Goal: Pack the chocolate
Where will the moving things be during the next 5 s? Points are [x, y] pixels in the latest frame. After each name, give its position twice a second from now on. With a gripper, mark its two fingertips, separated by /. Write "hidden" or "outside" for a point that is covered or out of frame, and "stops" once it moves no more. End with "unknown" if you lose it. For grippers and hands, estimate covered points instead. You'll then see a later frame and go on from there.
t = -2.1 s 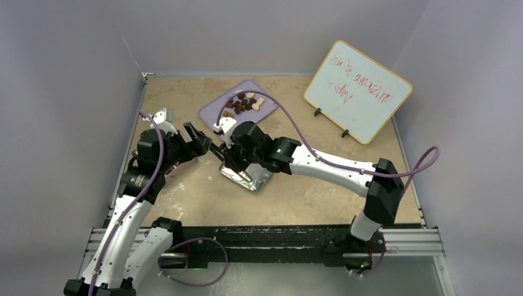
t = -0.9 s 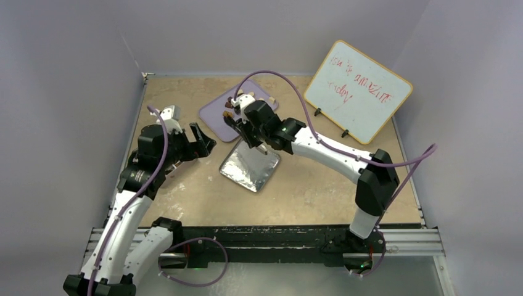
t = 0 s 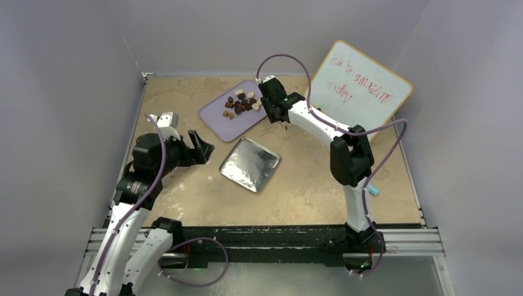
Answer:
black-tipped metal tongs: [276, 115] [280, 112] [279, 110] [279, 109] [278, 106] [277, 105] [277, 105] [277, 104] [277, 106] [261, 114] [239, 124]
robot's left gripper: [190, 147]/[212, 146] [191, 147]/[214, 147] [191, 147]/[214, 147] [191, 147]/[214, 147] [191, 147]/[214, 147] [191, 147]/[214, 147] [191, 147]/[214, 147] [191, 147]/[214, 147] [191, 147]/[214, 147] [188, 147]/[211, 147] [168, 142]/[193, 139]
robot's right gripper: [275, 116]/[283, 113] [279, 113]/[287, 110] [277, 113]/[284, 110] [277, 112]/[283, 109] [278, 109]/[284, 106] [279, 108]/[284, 105] [280, 108]/[284, 105] [279, 108]/[284, 105] [278, 108]/[282, 105] [273, 115]/[277, 113] [236, 129]/[240, 126]

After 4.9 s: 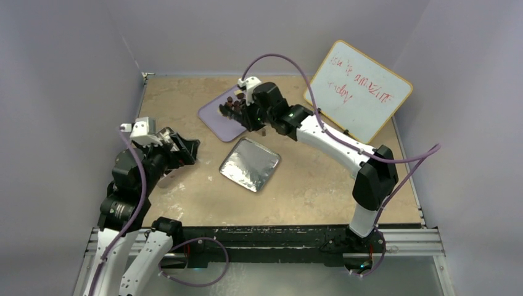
black-tipped metal tongs: [243, 121] [214, 145] [206, 149] [205, 147] [226, 126] [250, 113] [266, 119] [266, 117] [267, 118] [254, 117] [221, 137]
robot's left gripper: [173, 143]/[198, 140] [150, 143]/[175, 140] [150, 145]/[176, 141] [153, 146]/[178, 142] [165, 149]/[190, 145] [190, 151]/[213, 150] [188, 149]/[211, 149] [188, 149]/[211, 149] [186, 149]/[209, 149] [179, 148]/[202, 149] [159, 150]/[184, 149]
robot's right gripper: [243, 122]/[247, 120] [211, 147]/[215, 143] [204, 149]/[207, 146] [204, 149]/[209, 144] [218, 131]/[223, 127] [266, 112]/[273, 109] [268, 122]/[274, 118] [265, 119]/[270, 115] [267, 118]/[270, 116] [251, 120]/[254, 119] [212, 146]/[214, 144]

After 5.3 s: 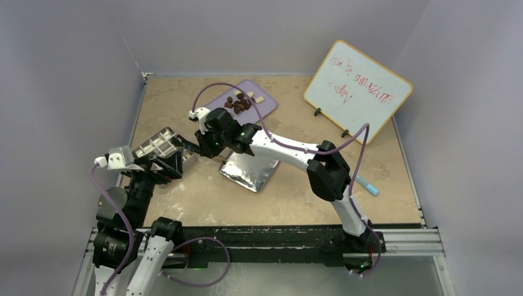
black-tipped metal tongs: [199, 150] [196, 153] [195, 154] [202, 142] [220, 129] [238, 127] [241, 126] [240, 126] [241, 127] [236, 128] [213, 145]
rounded white chocolate: [177, 141] [172, 147] [170, 150] stops
robot's right gripper: [201, 153]/[204, 150] [195, 155]/[199, 151] [195, 157]/[200, 152] [202, 153]/[207, 148] [230, 131]/[235, 127] [242, 127]/[248, 124] [241, 129]/[247, 125] [240, 130]/[245, 127] [242, 129]/[243, 128] [239, 128]/[240, 127] [217, 146]/[218, 145]

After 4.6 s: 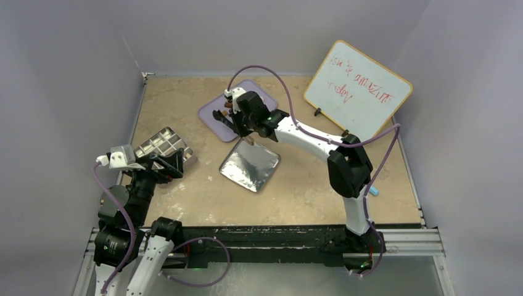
black-tipped metal tongs: [234, 128] [206, 150] [195, 160] [188, 161] [187, 164] [190, 161] [209, 144] [233, 128] [245, 122] stops
robot's left gripper: [155, 151]/[181, 148] [155, 151]/[181, 148] [155, 151]/[181, 148] [155, 151]/[181, 148] [155, 151]/[181, 148] [155, 151]/[181, 148] [155, 151]/[181, 148] [162, 150]/[187, 147] [176, 149]/[200, 148] stops
robot's right gripper: [235, 130]/[236, 129] [211, 151]/[212, 150] [196, 161]/[197, 160] [189, 163]/[191, 161] [188, 167]/[192, 163] [187, 167]/[192, 163] [196, 154]/[200, 150] [235, 128]/[240, 125] [246, 126]/[252, 123] stops

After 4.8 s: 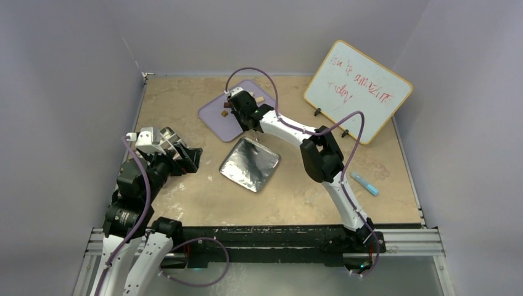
black-tipped metal tongs: [245, 124] [240, 124] [225, 131] [202, 148] [189, 160] [183, 166] stops
dark brown chocolate: hidden hidden [207, 116] [186, 128] hidden hidden hidden hidden hidden hidden hidden
robot's right gripper: [246, 124]/[249, 122] [244, 122]/[248, 120] [229, 132]/[232, 130] [202, 154]/[205, 151] [189, 162]/[191, 160] [183, 170]/[185, 168] [179, 174]/[182, 172] [177, 174]/[181, 170] [176, 172]/[181, 168] stops

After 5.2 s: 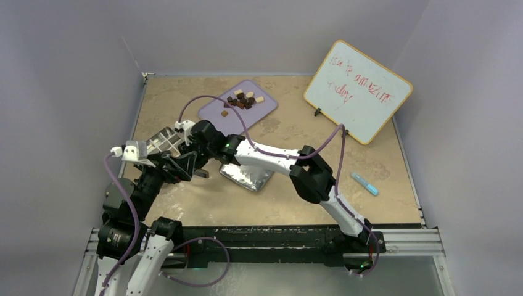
black-tipped metal tongs: [182, 166] [209, 142] [236, 119] [239, 115] [238, 116] [237, 119] [238, 119] [234, 116] [230, 117] stops
square caramel chocolate: [225, 114] [225, 114] [225, 114] [225, 114] [225, 114] [225, 114] [225, 114] [216, 110] [215, 110] [215, 110] hidden
robot's right gripper: [183, 168]/[187, 164] [208, 138]/[212, 135] [241, 119]/[246, 116] [238, 117]/[244, 112] [240, 119]/[245, 114] [237, 122]/[242, 117] [240, 122]/[244, 119] [234, 120]/[237, 118] stops

